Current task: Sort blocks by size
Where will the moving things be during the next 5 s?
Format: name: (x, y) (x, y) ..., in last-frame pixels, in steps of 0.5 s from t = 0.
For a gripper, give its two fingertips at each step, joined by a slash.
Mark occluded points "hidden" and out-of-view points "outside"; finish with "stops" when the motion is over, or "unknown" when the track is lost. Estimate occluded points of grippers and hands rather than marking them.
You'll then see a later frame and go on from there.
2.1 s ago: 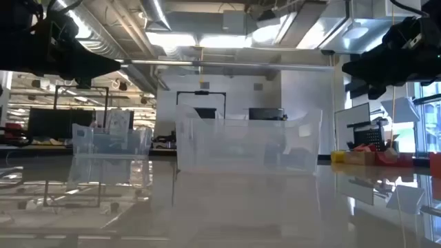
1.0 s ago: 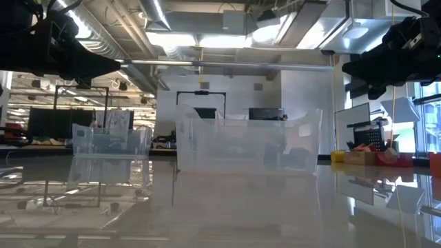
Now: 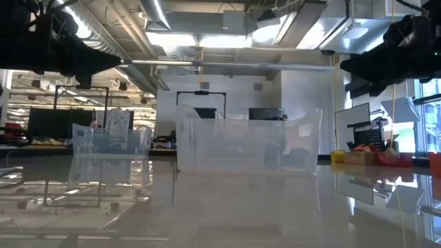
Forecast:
tan wooden block: (360, 158) (360, 158) (360, 158) (360, 158) (360, 158) (360, 158) (360, 158) (359, 157) (348, 146) (306, 110) (260, 102)
robot's left gripper: (120, 63)/(120, 62) (121, 45)/(121, 45) (124, 55)/(124, 55) (128, 68)/(128, 68) (128, 55)/(128, 55) (127, 46)/(127, 46) (129, 55)/(129, 54) (130, 59)/(130, 58) (140, 57)/(140, 57) (147, 79)/(147, 79) (150, 71)/(150, 71)
robot's right gripper: (340, 65)/(340, 66) (336, 76)/(336, 77) (326, 82)/(326, 82) (334, 103)/(335, 103) (339, 125)/(339, 125) (353, 124)/(353, 123) (372, 151)/(364, 147) (369, 163)/(363, 160) (354, 150)/(352, 148) (297, 115)/(296, 114) (254, 105)/(255, 104)

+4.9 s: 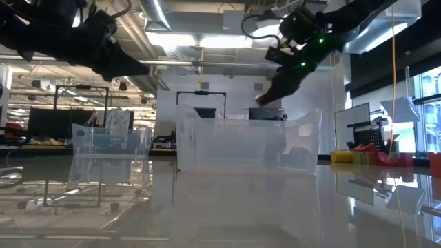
tan wooden block: (263, 99) (249, 113) hidden hidden hidden hidden hidden hidden hidden hidden hidden
robot's left gripper: (149, 72)/(149, 72) (150, 71)/(150, 71) (150, 71)/(150, 71) (150, 71)/(150, 71) (149, 72)/(149, 72) (150, 68)/(150, 62) (139, 49)/(133, 30) (67, 82)/(61, 61) (0, 110)/(1, 100) outside outside
robot's right gripper: (260, 103)/(261, 103) (244, 122)/(246, 121) (245, 126)/(247, 125) (246, 128)/(247, 128) (244, 127)/(249, 127) stops

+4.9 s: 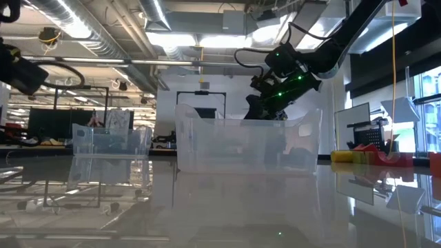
green arch block: hidden hidden hidden hidden hidden (193, 87) (212, 108) hidden hidden hidden hidden
robot's left gripper: outside outside outside (76, 95)/(78, 87) (165, 67)/(169, 61) (195, 77)/(200, 75) (216, 101)/(222, 100) (212, 103)/(220, 102) (188, 67)/(193, 64) (124, 68)/(122, 60) (118, 84)/(113, 79)
robot's right gripper: (240, 127)/(246, 127) (240, 126)/(246, 127) (240, 126)/(246, 127) (240, 126)/(246, 126) (240, 126)/(245, 126) (239, 125)/(245, 125) (237, 121)/(243, 122) (238, 122)/(243, 122) (235, 120)/(241, 121) (236, 109)/(240, 109) (273, 66)/(273, 70)

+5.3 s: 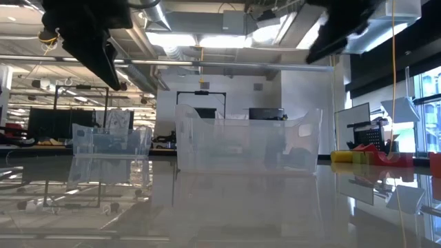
orange-red arch block: (437, 165) (437, 165) (437, 165) (437, 165) (437, 165) (437, 165) (437, 165) (434, 152) (381, 113) (316, 92) (281, 89)
robot's left gripper: (121, 90)/(116, 87) (123, 90)/(118, 87) (125, 88)/(121, 85) (125, 88)/(121, 85) (125, 89)/(120, 86) (125, 89)/(120, 85) (125, 88)/(120, 85) (125, 88)/(120, 85) (125, 88)/(121, 85) (127, 87)/(123, 84) (129, 86)/(125, 82)
robot's right gripper: (314, 53)/(310, 62) (375, 69)/(368, 79) outside/(433, 135) outside/(437, 147) outside/(435, 148) outside/(439, 167) outside outside/(430, 158) (361, 116)/(356, 116) (298, 94)/(298, 94) (267, 86)/(270, 86)

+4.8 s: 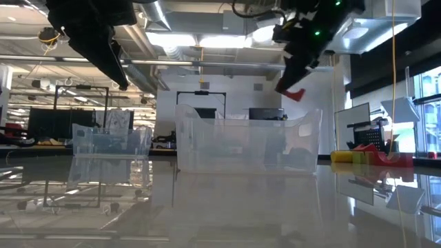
orange-red arch block: (291, 92) (268, 90) (254, 112) hidden hidden hidden hidden hidden hidden hidden hidden
robot's right gripper: (278, 92)/(280, 91) (257, 85)/(261, 86) (242, 114)/(247, 114) (239, 122)/(245, 122) (240, 118)/(247, 117) (274, 102)/(279, 102) (319, 114)/(323, 111) (326, 128)/(328, 122) (336, 147)/(332, 140) (345, 153)/(340, 147) (343, 155)/(337, 149)

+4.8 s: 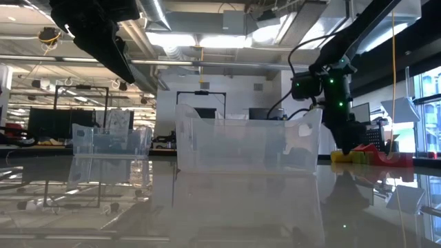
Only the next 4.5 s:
yellow cylinder block: (342, 156) (342, 156) (342, 157) (342, 157) hidden (261, 86) (236, 60) (228, 62) (232, 76) (236, 67)
robot's left gripper: (134, 82)/(130, 79) (134, 82)/(130, 79) (134, 82)/(130, 79) (134, 82)/(129, 79) (135, 82)/(130, 78) (146, 73)/(141, 69) (146, 73)/(141, 69) (146, 73)/(141, 68) (146, 73)/(141, 68) (149, 71)/(144, 66)
robot's right gripper: (345, 155)/(340, 148) (348, 162)/(341, 156) (348, 164)/(344, 161) (334, 152)/(332, 149) (294, 126)/(294, 126) (251, 84)/(248, 89) (231, 48)/(226, 54) (223, 54)/(218, 61) (227, 69)/(223, 75) (230, 62)/(225, 68)

